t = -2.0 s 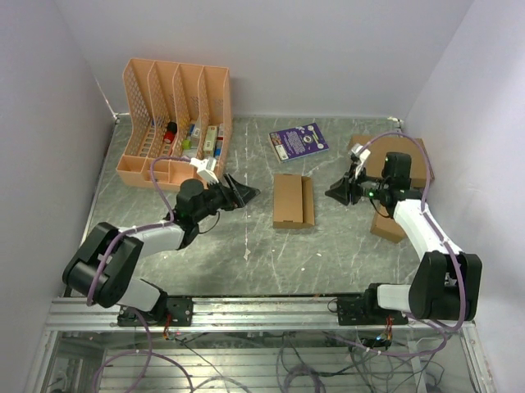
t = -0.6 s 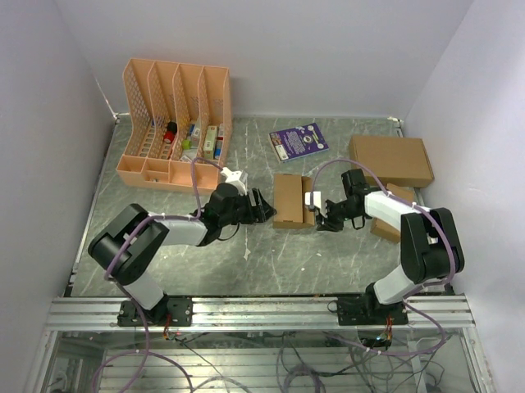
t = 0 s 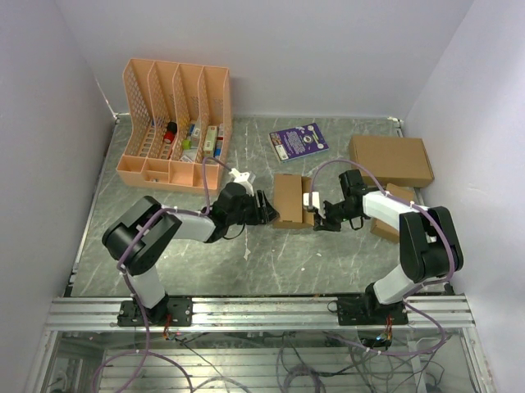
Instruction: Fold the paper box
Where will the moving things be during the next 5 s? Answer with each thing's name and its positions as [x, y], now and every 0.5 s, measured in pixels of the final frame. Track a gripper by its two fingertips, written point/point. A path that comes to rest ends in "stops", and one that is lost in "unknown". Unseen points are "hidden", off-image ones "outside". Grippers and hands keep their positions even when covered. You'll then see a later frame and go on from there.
brown paper box: [293, 201] [291, 201] [292, 201] [292, 201] [292, 201] [292, 201] [292, 201] [293, 202] [298, 208] [304, 214] [304, 215]
robot's left gripper: [267, 215]/[279, 215] [270, 216]/[281, 216] [271, 216]/[282, 216] [266, 215]/[280, 215] [250, 189]/[265, 188] [265, 166]/[280, 166] [272, 177]/[286, 178] [276, 177]/[289, 178] [285, 179]/[297, 182] [301, 193]/[311, 201] [281, 182]/[284, 184]
robot's right gripper: [313, 229]/[313, 228] [310, 230]/[310, 229] [307, 229]/[307, 228] [311, 230]/[311, 227] [322, 214]/[323, 207] [320, 181]/[322, 175] [320, 189]/[322, 183] [320, 194]/[322, 189] [327, 198]/[328, 193] [337, 196]/[338, 185] [340, 188]/[340, 187]

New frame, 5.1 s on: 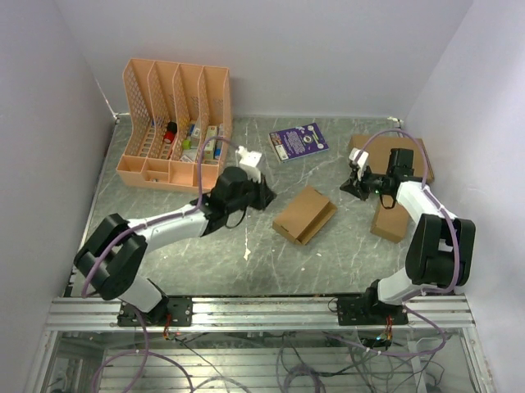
robot's left gripper: [275, 195]/[276, 195] [263, 230]/[263, 230] [272, 223]/[272, 223] [270, 223]/[270, 223] [272, 232]/[272, 232] [272, 232]/[272, 232] [270, 231]/[270, 231] [264, 223]/[264, 223] [267, 204]/[267, 204] [251, 205]/[252, 206] [270, 246]/[273, 246]
robot's right gripper: [340, 188]/[340, 187] [331, 194]/[332, 193] [329, 199]/[329, 199] [329, 200]/[329, 199] [329, 200]/[329, 200] [328, 203]/[328, 202] [327, 208]/[327, 207] [326, 216]/[327, 215] [326, 220]/[326, 219] [332, 212]/[333, 198] [317, 186]/[321, 180]

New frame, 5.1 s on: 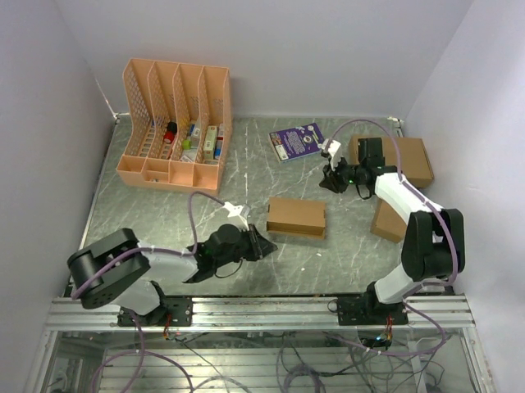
robot's left gripper: [276, 246]/[276, 246] [287, 251]/[287, 251] [279, 235]/[279, 235] [263, 221]/[263, 221] [261, 240]/[265, 241] [267, 260]/[271, 260] [276, 258]/[283, 259] [276, 254]/[287, 254] [279, 253]/[290, 251] [283, 250]/[294, 248] [284, 250]/[295, 248]
robot's right gripper: [319, 185]/[321, 182] [319, 198]/[319, 197] [317, 216]/[317, 215] [315, 224]/[315, 222] [317, 228]/[315, 208] [320, 241]/[316, 225] [322, 238]/[319, 226] [322, 238]/[319, 228] [321, 239]/[319, 230] [320, 240]/[319, 234] [320, 240]/[318, 235]

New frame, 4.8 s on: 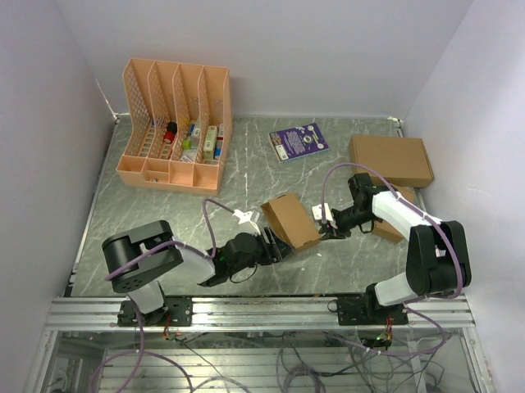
robot's left gripper: [284, 250]/[295, 248] [285, 249]/[296, 247] [288, 248]/[299, 246] [287, 248]/[299, 246] [275, 241]/[289, 240] [241, 209]/[252, 207] [248, 220]/[249, 219] [259, 212]/[259, 212] [265, 210]/[265, 210] stops
robot's right gripper: [320, 239]/[319, 234] [319, 240]/[318, 235] [319, 240]/[317, 236] [319, 241]/[317, 236] [323, 238]/[321, 226] [318, 207]/[320, 199] [305, 186]/[306, 185] [299, 190]/[300, 190] [293, 195]/[295, 195] [292, 196]/[293, 195] [288, 194]/[289, 194]

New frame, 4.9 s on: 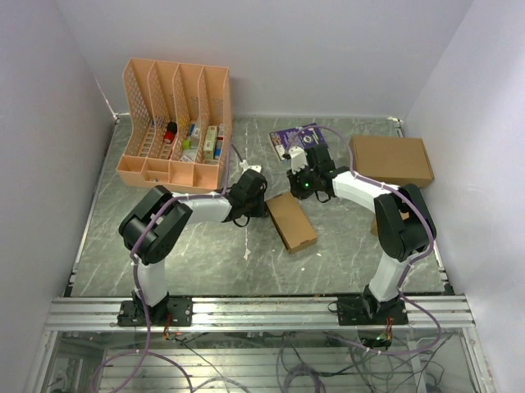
robot's left gripper: [266, 212]/[266, 212] [263, 213]/[264, 213] [256, 217]/[259, 217] [275, 243]/[277, 243] [280, 260]/[282, 259] [284, 257]/[284, 257] [286, 254]/[286, 254] [286, 253]/[286, 253] [285, 252]/[285, 252] stops
robot's right gripper: [289, 195]/[291, 194] [289, 194]/[290, 193] [303, 183]/[305, 181] [308, 197]/[311, 194] [320, 218]/[322, 215] [320, 230]/[321, 228] [318, 236]/[319, 235] [317, 237]/[318, 236] [316, 238]/[316, 236] [314, 239]/[314, 238] [312, 240]/[313, 239]

